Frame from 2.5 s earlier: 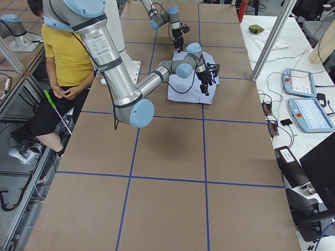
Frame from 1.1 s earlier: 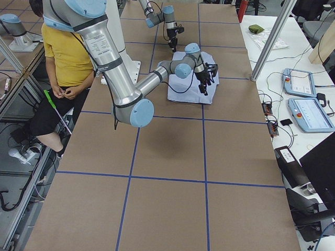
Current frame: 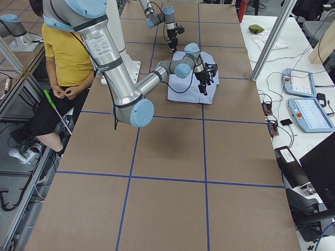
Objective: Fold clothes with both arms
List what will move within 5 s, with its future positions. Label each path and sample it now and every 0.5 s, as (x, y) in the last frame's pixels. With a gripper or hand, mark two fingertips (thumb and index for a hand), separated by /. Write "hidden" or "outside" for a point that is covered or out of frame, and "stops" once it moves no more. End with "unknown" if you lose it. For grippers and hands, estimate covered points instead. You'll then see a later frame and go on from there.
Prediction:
light blue shirt: (193, 78) (193, 78) (193, 78) (191, 75) (190, 72) (193, 70) (200, 69) (206, 67) (210, 66) stops
robot's left gripper: (176, 53)/(174, 54) (175, 54)/(175, 54) (175, 52)/(175, 52) (174, 50)/(174, 50) (184, 46)/(184, 46) (207, 46)/(207, 46) (228, 47)/(228, 47) (230, 44)/(228, 47) (224, 38)/(220, 44) stops
robot's right gripper: (209, 86)/(206, 95) (209, 86)/(206, 95) (209, 86)/(206, 95) (209, 85)/(206, 95) (208, 85)/(205, 94) (207, 84)/(204, 93) (202, 79)/(198, 88) (194, 74)/(190, 83) (184, 75)/(177, 83) (181, 76)/(174, 83) (182, 77)/(175, 84)

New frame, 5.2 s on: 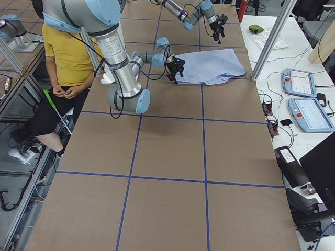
robot's left gripper: (223, 38)/(220, 44) (223, 38)/(219, 44) (223, 38)/(219, 44) (221, 37)/(218, 43) (204, 38)/(201, 41) (182, 42)/(180, 44) (176, 51)/(176, 54) (174, 55)/(174, 58) (173, 57)/(173, 59) (172, 60)/(172, 60) (170, 56)/(170, 56)
robot's right gripper: (182, 77)/(176, 83) (182, 78)/(178, 82) (181, 78)/(180, 80) (181, 79)/(181, 79) (181, 78)/(181, 79) (182, 78)/(181, 78) (182, 77)/(181, 77) (182, 76)/(182, 76) (182, 76)/(182, 76) (182, 76)/(182, 76) (178, 77)/(177, 77)

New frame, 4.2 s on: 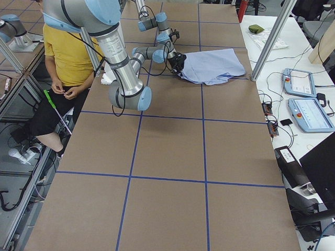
light blue shirt: (210, 66) (208, 68) (197, 69) (180, 71) (173, 71) (174, 72) (178, 74) (180, 74) (181, 74) stops
robot's left gripper: (173, 58)/(173, 60) (171, 59)/(171, 59) (165, 53)/(165, 53) (150, 44)/(150, 44) (146, 35)/(146, 35) (157, 37)/(157, 37) (176, 41)/(176, 41) (186, 48)/(186, 49) (192, 51)/(192, 51) (195, 54)/(195, 54) (198, 52)/(197, 55)
robot's right gripper: (182, 76)/(182, 76) (182, 77)/(181, 77) (170, 74)/(170, 75) (150, 64)/(150, 65) (149, 62)/(148, 62) (160, 61)/(160, 62) (173, 66)/(173, 67) (183, 70)/(183, 71) (191, 74)/(191, 75) (197, 76)/(197, 76) (199, 71)/(196, 76)

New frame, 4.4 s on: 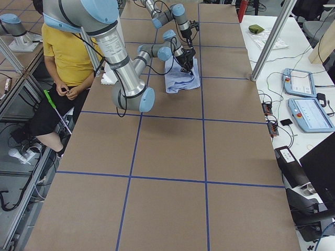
robot's left gripper: (195, 52)/(195, 52) (198, 54)/(197, 56) (196, 47)/(194, 52) (195, 46)/(193, 51) (194, 44)/(192, 49) (192, 45)/(190, 50) (190, 53)/(189, 58) (199, 56)/(199, 62) (216, 47)/(216, 53) (210, 34)/(207, 39) (201, 13)/(196, 19)
robot's right gripper: (196, 75)/(196, 76) (199, 73)/(197, 76) (196, 69)/(191, 77) (190, 71)/(185, 79) (203, 76)/(199, 84) (219, 76)/(214, 83) (214, 74)/(211, 82) (212, 72)/(208, 80) (211, 72)/(208, 80) (210, 74)/(207, 83) (212, 85)/(213, 96)

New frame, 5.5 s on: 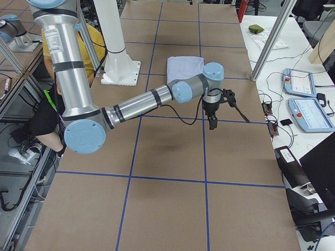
hand on the left: (62, 90)/(61, 94) (69, 90)/(68, 94) stops
robot's left gripper: outside/(191, 5) outside/(189, 1) outside outside stops
robot's right gripper: (207, 116)/(211, 129) (181, 154)/(184, 172) (168, 161)/(169, 180) (162, 151)/(161, 170) (159, 155)/(158, 174) stops

